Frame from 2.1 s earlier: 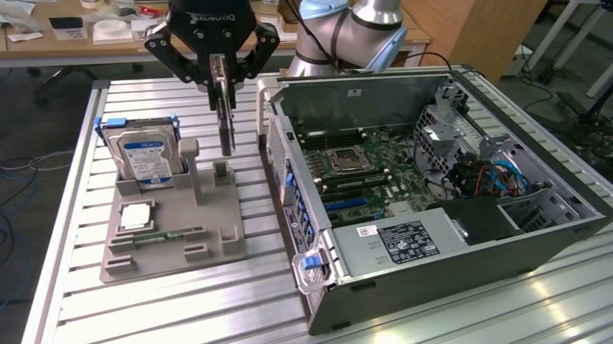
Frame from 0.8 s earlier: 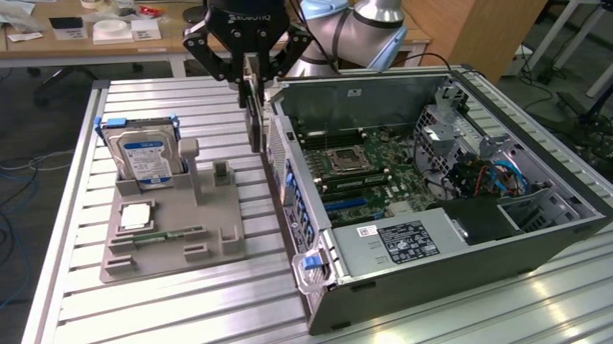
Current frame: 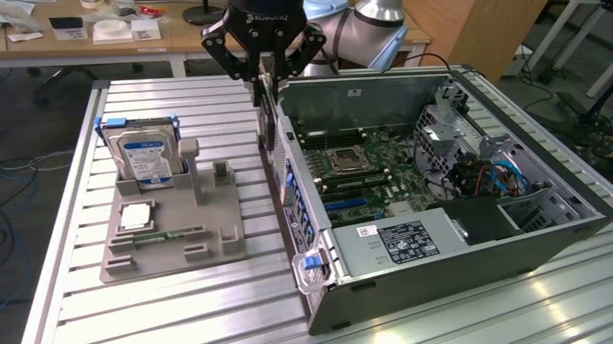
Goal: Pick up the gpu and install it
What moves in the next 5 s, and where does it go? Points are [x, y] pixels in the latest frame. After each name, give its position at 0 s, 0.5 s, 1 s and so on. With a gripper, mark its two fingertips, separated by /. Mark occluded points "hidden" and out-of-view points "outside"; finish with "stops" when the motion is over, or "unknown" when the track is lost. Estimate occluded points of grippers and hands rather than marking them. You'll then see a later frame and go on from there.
graphics card with black fan: [268, 104] [277, 103] [285, 102] [299, 101] [312, 101] [325, 100] [336, 99] [342, 99] [348, 98] [353, 97] [358, 97]
gripper: [270, 102]/[257, 103] [279, 101]/[267, 102] [288, 100]/[276, 101] [297, 99]/[284, 100] [306, 98]/[294, 99] [315, 97]/[303, 98] [338, 95]/[327, 96] [345, 94]/[334, 95] [351, 93]/[340, 94] [357, 93]/[346, 93] [362, 92]/[352, 93]

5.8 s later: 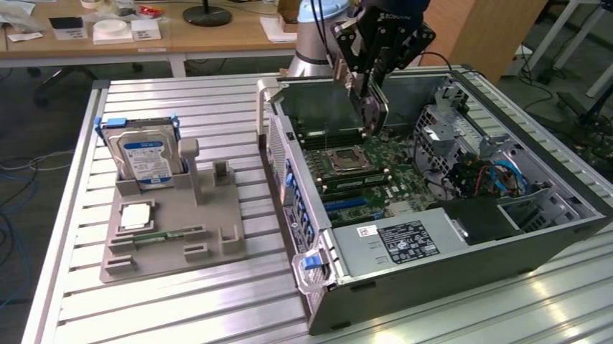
graphics card with black fan: [366, 96] [371, 95] [376, 94] [381, 94] [386, 93] [390, 93] [395, 92] [399, 92] [404, 91] [408, 90] [412, 90]
gripper: [370, 91]/[360, 92] [375, 90]/[364, 91] [380, 90]/[369, 91] [384, 89]/[374, 90] [389, 89]/[379, 89] [394, 88]/[384, 89] [398, 88]/[388, 89] [403, 87]/[393, 88] [407, 87]/[398, 88] [412, 87]/[402, 87] [416, 86]/[406, 87]

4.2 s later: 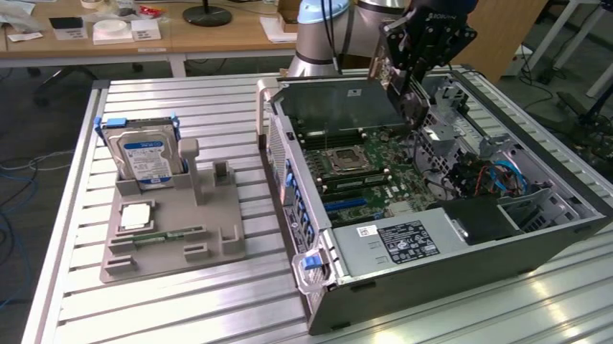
graphics card with black fan: [405, 91] [409, 90] [413, 90] [417, 89] [421, 88] [425, 88] [429, 87] [433, 87] [436, 86] [439, 86] [442, 85]
gripper: [409, 87]/[399, 87] [413, 86]/[404, 87] [417, 86]/[408, 86] [422, 85]/[412, 86] [425, 85]/[415, 86] [429, 85]/[420, 85] [434, 84]/[425, 85] [438, 84]/[429, 84] [441, 84]/[432, 84] [445, 83]/[435, 84] [447, 83]/[438, 84]

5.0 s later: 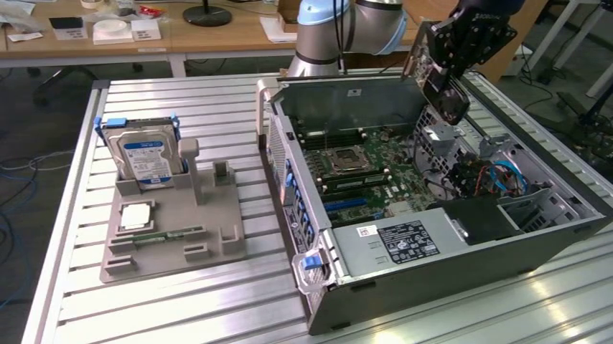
graphics card with black fan: [442, 85] [445, 85] [448, 84] [451, 84] [454, 84] stops
gripper: [447, 83]/[438, 84] [450, 83]/[441, 83] [453, 82]/[444, 83] [456, 82]/[448, 83] [459, 82]/[450, 82] [463, 82]/[454, 82] stops

